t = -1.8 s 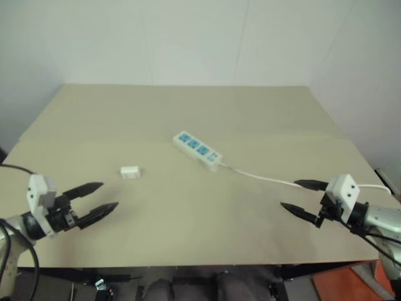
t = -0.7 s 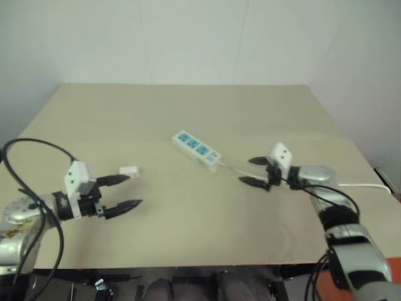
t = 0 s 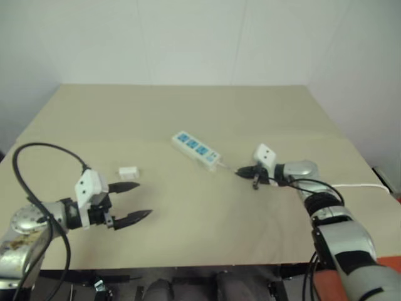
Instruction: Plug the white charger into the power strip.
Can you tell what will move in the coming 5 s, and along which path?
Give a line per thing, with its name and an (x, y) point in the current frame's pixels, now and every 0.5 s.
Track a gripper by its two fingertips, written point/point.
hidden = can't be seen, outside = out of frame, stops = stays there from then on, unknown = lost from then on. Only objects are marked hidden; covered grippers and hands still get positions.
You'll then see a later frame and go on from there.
white power strip with blue sockets: (197, 150) (201, 162) (204, 173) (204, 176) (203, 177) (202, 178) (200, 180) (201, 179) (195, 187) (189, 194) (184, 199)
left gripper: (140, 184)/(153, 210) (142, 182)/(153, 207) (143, 179)/(154, 204) (144, 180)/(154, 206) (146, 183)/(156, 209) (147, 185)/(157, 211) (148, 181)/(159, 206) (150, 182)/(160, 208) (140, 176)/(150, 198) (131, 170)/(140, 187) (122, 166)/(131, 180)
right gripper: (237, 170)/(234, 173) (239, 173)/(232, 184) (241, 176)/(230, 195) (239, 175)/(225, 193) (230, 179)/(216, 196) (221, 182)/(206, 198) (220, 182)/(204, 198) (222, 183)/(207, 198) (219, 187)/(206, 205) (216, 191)/(205, 212) (212, 194)/(203, 217)

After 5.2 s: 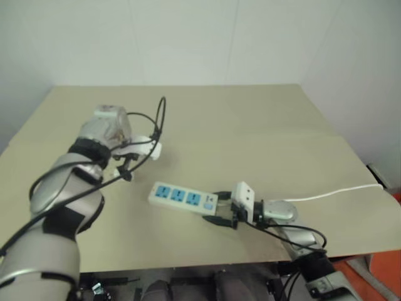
white power strip with blue sockets: (183, 199) (182, 199) (182, 199) (181, 201) (180, 202) (180, 203) (180, 203) (179, 203) (179, 203) stops
white charger: (123, 174) (123, 174) (126, 172) (184, 126) (184, 157) (188, 191) (191, 192) (190, 197) (187, 199) (185, 202) (185, 202)
left gripper: (121, 167)/(130, 181) (121, 171)/(128, 185) (127, 165)/(132, 178) (190, 115)/(192, 124) (185, 143)/(188, 152) (193, 179)/(194, 188) (197, 181)/(196, 191) (197, 186)/(196, 196) (192, 189)/(192, 199) (190, 194)/(190, 204) (184, 194)/(183, 211)

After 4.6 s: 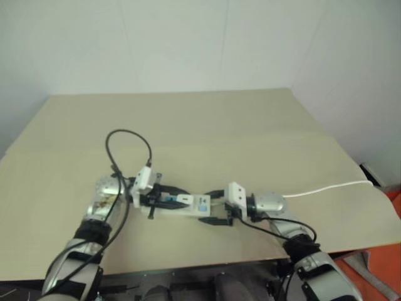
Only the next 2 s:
white power strip with blue sockets: (176, 204) (176, 205) (176, 206) (181, 203) (185, 202)
white charger: (185, 202) (185, 202) (185, 203) (191, 200) (196, 198)
left gripper: (190, 194)/(190, 205) (183, 194)/(181, 212) (175, 193)/(173, 219) (142, 171)/(149, 196) (121, 169)/(133, 194)
right gripper: (204, 194)/(198, 219) (203, 194)/(198, 219) (203, 194)/(197, 219) (213, 194)/(209, 219) (246, 191)/(244, 218)

